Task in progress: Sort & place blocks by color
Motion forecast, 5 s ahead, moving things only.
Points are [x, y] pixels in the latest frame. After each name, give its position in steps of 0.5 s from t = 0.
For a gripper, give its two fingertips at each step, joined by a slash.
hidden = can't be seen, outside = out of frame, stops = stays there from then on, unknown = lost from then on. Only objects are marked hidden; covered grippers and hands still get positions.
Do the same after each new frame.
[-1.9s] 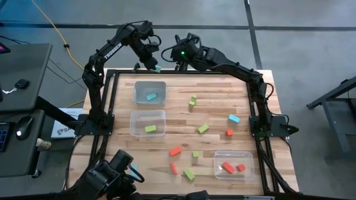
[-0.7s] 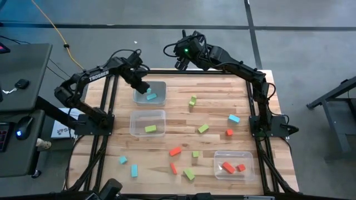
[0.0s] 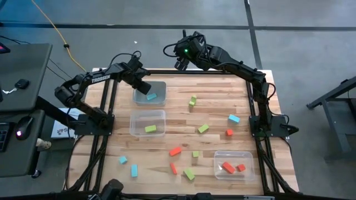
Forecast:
robot's left gripper: [145, 89]/[145, 89] [145, 91]/[145, 91] [143, 92]/[145, 93] [142, 88]/[145, 91] [146, 78]/[149, 81] [148, 79]/[151, 82] [151, 82]/[153, 86] stops
robot's right gripper: [180, 52]/[185, 44] [180, 52]/[185, 44] [179, 52]/[184, 44] [180, 62]/[186, 53] [189, 88]/[195, 80] [194, 109]/[199, 101] [205, 122]/[207, 113] [206, 129]/[204, 121] [206, 131]/[203, 124] stops

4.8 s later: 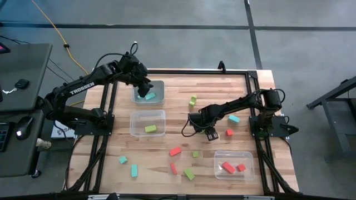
green block: [204, 128] [202, 129] [201, 129] hidden [172, 94] [172, 94] [171, 94] [171, 93] [171, 93] [170, 92] [168, 94]
robot's left gripper: [151, 82]/[153, 86] [151, 82]/[153, 86] [151, 82]/[153, 86] [150, 84]/[154, 85] [159, 86]/[161, 87] [166, 92]/[168, 93] [167, 91]/[169, 92] [168, 93]/[170, 93] [171, 91]/[172, 92] [172, 91]/[172, 91] [167, 96]/[167, 96]
robot's right gripper: [207, 130]/[205, 125] [206, 131]/[205, 127] [202, 130]/[201, 127] [184, 112]/[184, 109] [176, 99]/[177, 95] [175, 99]/[176, 95] [175, 99]/[177, 95] [172, 97]/[173, 93] [172, 95]/[174, 92] [172, 95]/[174, 91] [173, 97]/[177, 87]

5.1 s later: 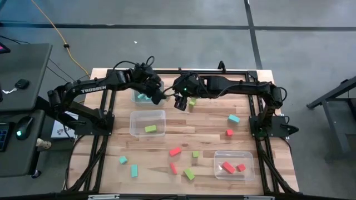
green block: [167, 96] hidden hidden hidden hidden hidden hidden hidden hidden [142, 117] hidden
robot's left gripper: [166, 97]/[166, 97] [155, 110]/[155, 110] [147, 117]/[147, 117] [142, 121]/[142, 121] [140, 122]/[140, 122] [140, 123]/[140, 123] [141, 122]/[141, 123] [139, 121]/[140, 124] [140, 116]/[141, 119] [136, 114]/[136, 117] [143, 109]/[144, 113]
robot's right gripper: [174, 95]/[178, 86] [178, 82]/[184, 72] [180, 79]/[185, 69] [182, 76]/[187, 67] [181, 76]/[187, 67] [181, 76]/[187, 67] [181, 76]/[187, 67] [182, 80]/[187, 71] [182, 83]/[188, 74] [182, 85]/[189, 77] [182, 107]/[189, 101]

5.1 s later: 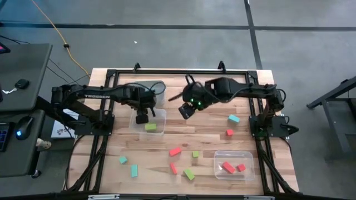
red block: [175, 151] [175, 151] [175, 151] [175, 151] [175, 151] [175, 151] [175, 151] [175, 151] [175, 150] hidden [189, 114]
robot's left gripper: [146, 107]/[146, 111] [152, 99]/[153, 103] [148, 93]/[149, 97] [137, 85]/[139, 88] [127, 86]/[129, 88] stops
robot's right gripper: [185, 110]/[193, 105] [187, 131]/[194, 124] [179, 144]/[180, 135] [169, 142]/[168, 132] [171, 149]/[168, 140] [177, 156]/[174, 147] [179, 155]/[177, 147] [179, 153]/[178, 149] [177, 152]/[178, 148] [175, 137]/[177, 132] [186, 121]/[188, 118]

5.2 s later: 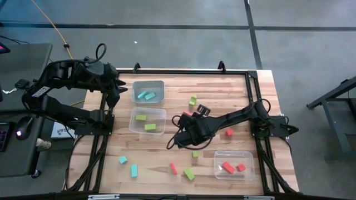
red block: [189, 114] [200, 109] [216, 121] [229, 136] [232, 150] [230, 162] [229, 165] stops
robot's left gripper: [126, 85]/[128, 89] [126, 85]/[128, 89] [127, 85]/[129, 89] [136, 85]/[138, 88] [150, 86]/[152, 89] [158, 88]/[160, 91] stops
robot's right gripper: [191, 120]/[193, 116] [202, 114]/[204, 110] [223, 121]/[226, 117] [233, 141]/[235, 138] [237, 154]/[238, 150] [235, 167]/[237, 163] [232, 170]/[234, 167] [232, 171]/[235, 167] [231, 172]/[235, 166] [229, 171]/[233, 165] [222, 158]/[228, 152]

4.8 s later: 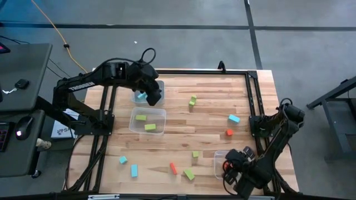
robot's left gripper: [159, 87]/[161, 91] [158, 86]/[162, 93] [164, 94]/[166, 103] [167, 106]/[168, 116] [176, 119]/[176, 129] [177, 133]/[177, 142] [176, 143]/[173, 152] [166, 147]/[163, 156] [148, 145]/[148, 154] [135, 147]/[140, 154] [130, 155]/[137, 159]
robot's right gripper: [227, 164]/[232, 158] [216, 144]/[223, 140] [205, 122]/[213, 119] [202, 98]/[210, 95] [202, 88]/[210, 86] [201, 92]/[209, 87] [203, 86]/[210, 82] stops

